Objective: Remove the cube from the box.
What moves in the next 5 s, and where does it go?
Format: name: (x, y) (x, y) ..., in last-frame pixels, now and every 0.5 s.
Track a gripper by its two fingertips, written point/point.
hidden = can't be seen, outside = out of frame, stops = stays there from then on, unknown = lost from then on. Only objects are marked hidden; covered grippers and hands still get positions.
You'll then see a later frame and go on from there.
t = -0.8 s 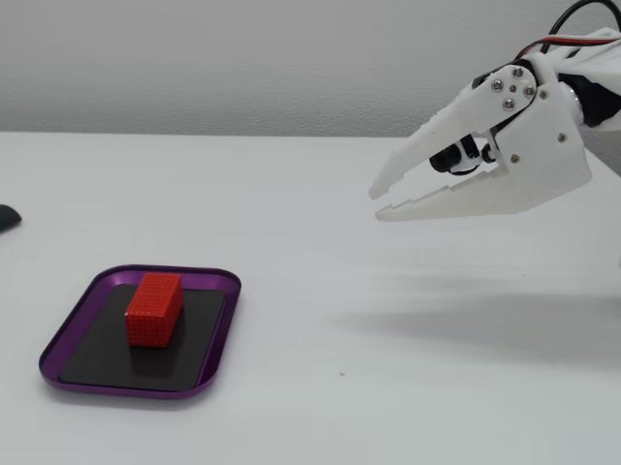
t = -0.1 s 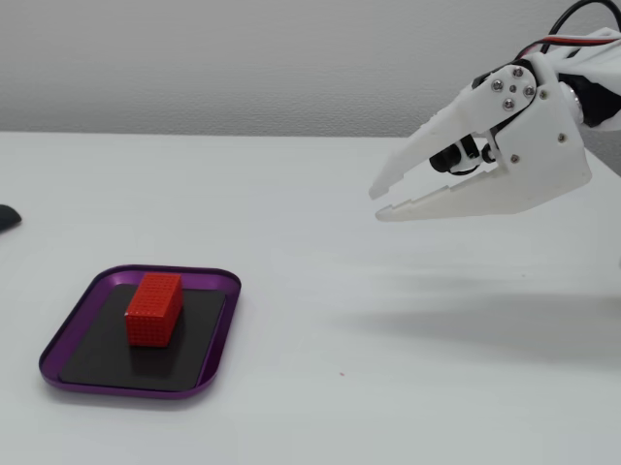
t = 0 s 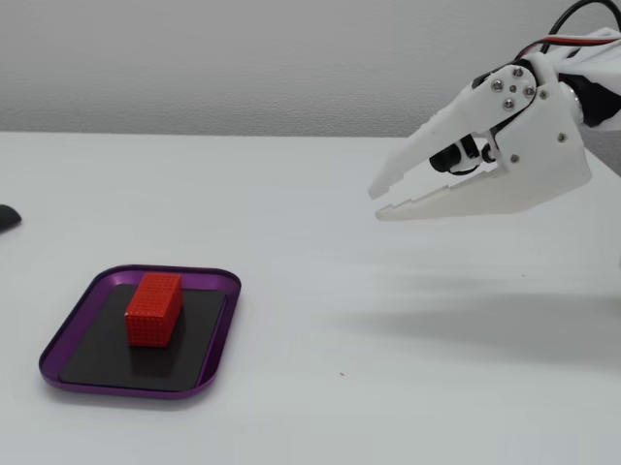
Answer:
red block: (154, 309) (154, 309) (154, 309) (154, 309) (155, 309) (157, 308) (159, 307) (194, 295) (252, 276) (309, 257) (358, 278)
white gripper: (372, 197)/(377, 216) (333, 129)/(354, 171) (247, 133)/(290, 179) (129, 217)/(207, 253) (99, 253)/(192, 293) (112, 276)/(185, 308) (125, 299)/(179, 323) (165, 296)/(212, 317) (223, 275)/(270, 296) (281, 254)/(328, 276) (330, 276)/(377, 290)

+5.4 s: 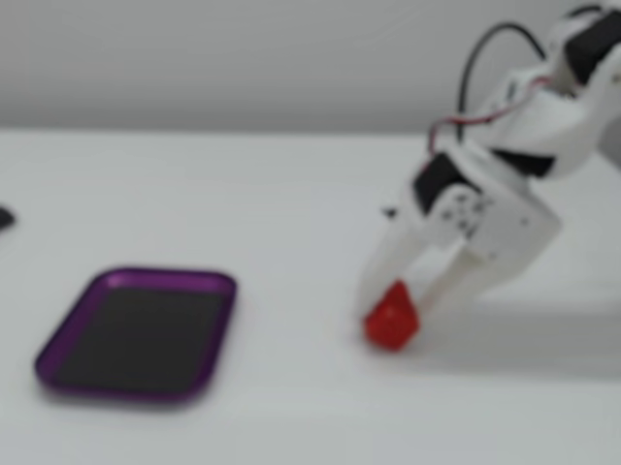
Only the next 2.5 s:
red block: (392, 316) (373, 314) (355, 313) (340, 312) stops
white gripper: (363, 316)/(412, 321) outside outside outside outside (359, 170)/(377, 208)

